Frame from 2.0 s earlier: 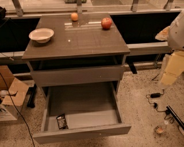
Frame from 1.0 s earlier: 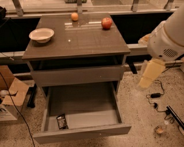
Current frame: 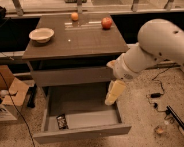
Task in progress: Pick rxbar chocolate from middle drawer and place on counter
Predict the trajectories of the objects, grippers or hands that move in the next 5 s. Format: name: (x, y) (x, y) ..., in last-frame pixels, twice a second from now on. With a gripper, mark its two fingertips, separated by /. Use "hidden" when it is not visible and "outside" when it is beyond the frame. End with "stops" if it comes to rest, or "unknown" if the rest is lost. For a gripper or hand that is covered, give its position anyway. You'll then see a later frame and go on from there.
gripper with yellow fingers: (108, 104)/(107, 65) (108, 105)/(108, 67) (100, 108)/(101, 73) (91, 114)/(92, 82) (85, 119)/(86, 90) (80, 120)/(82, 93) (78, 121)/(80, 95) (76, 122)/(78, 97) (70, 123)/(74, 101) (65, 125)/(69, 104) (61, 127)/(66, 108)

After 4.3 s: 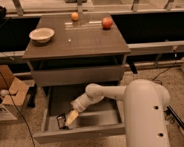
black rxbar chocolate bar: (62, 122) (62, 122) (62, 122) (62, 122) (62, 122) (62, 124) (61, 125) (60, 126) (60, 125) (60, 123) (64, 118)
gripper with yellow fingers: (67, 125)/(71, 103) (62, 126)/(67, 107) (57, 128)/(63, 110) (54, 129)/(60, 112) (54, 129)/(61, 113) (58, 125)/(59, 119) (57, 125)/(58, 123) (57, 125)/(57, 123) (57, 124)/(57, 122) (57, 120)/(58, 117) (61, 113)/(61, 110)

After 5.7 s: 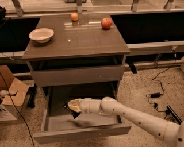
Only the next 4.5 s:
black rxbar chocolate bar: (71, 111) (79, 100) (89, 85) (94, 62) (94, 44) (92, 33) (92, 33) (89, 52) (91, 120) (99, 123)
gripper with yellow fingers: (68, 106)/(68, 103) (76, 95)/(76, 92) (84, 80)/(84, 77) (89, 55)/(88, 52) (88, 36)/(88, 32) (86, 24)/(85, 21) (85, 24)/(85, 21) (82, 24)/(82, 22) (79, 27)/(79, 24) (78, 32)/(78, 29)

